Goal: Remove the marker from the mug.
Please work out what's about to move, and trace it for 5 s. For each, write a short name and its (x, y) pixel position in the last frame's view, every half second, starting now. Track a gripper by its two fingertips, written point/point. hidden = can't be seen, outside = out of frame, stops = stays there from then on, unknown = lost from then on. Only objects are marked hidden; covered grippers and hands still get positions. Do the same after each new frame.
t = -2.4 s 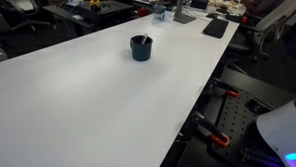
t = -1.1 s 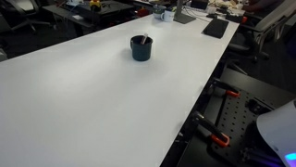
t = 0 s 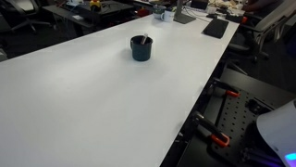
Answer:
gripper: outside (157, 5)/(153, 5) (156, 7)/(153, 7) (154, 13)/(151, 13) (148, 19)/(146, 18) (148, 20)/(146, 20) (149, 26)/(147, 27) (149, 28)/(147, 28) (149, 29)/(147, 29) (148, 28)/(147, 29) (146, 30)/(146, 30)

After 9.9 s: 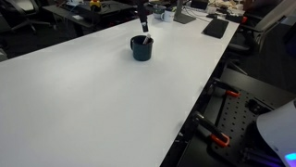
gripper: (147, 32)/(146, 32) (147, 33)/(146, 33) (151, 36)/(148, 36) (153, 39)/(151, 39) (153, 39)/(153, 39) (153, 37)/(152, 37) (153, 31)/(150, 32) (152, 31)/(149, 31) (150, 31)/(148, 31) (149, 32)/(146, 32) (149, 35)/(147, 35)

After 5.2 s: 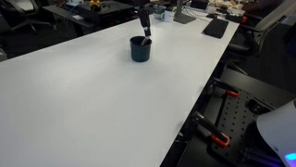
red marker: (142, 45) (143, 45) (142, 45) (143, 45) (143, 45) (143, 45) (145, 40) (153, 24) (161, 22) (169, 22) (176, 32)
gripper: (149, 36)/(148, 36) (149, 36)/(148, 36) (150, 35)/(148, 35) (150, 35)/(148, 35) (150, 38)/(149, 38) (150, 38)/(150, 38) (152, 33)/(152, 33) (162, 9)/(161, 10) (169, 2)/(167, 2) (177, 9)/(176, 9) (184, 21)/(183, 22)

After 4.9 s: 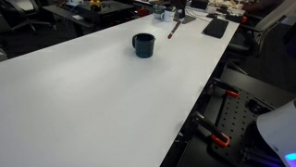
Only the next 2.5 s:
red marker: (174, 29) (179, 40) (181, 45) (182, 49) (181, 55) (182, 61)
gripper: (183, 17)/(182, 18) (187, 29)/(186, 30) (188, 35)/(188, 36) (189, 39)/(189, 40) (191, 41)/(190, 42) (191, 40)/(190, 42)

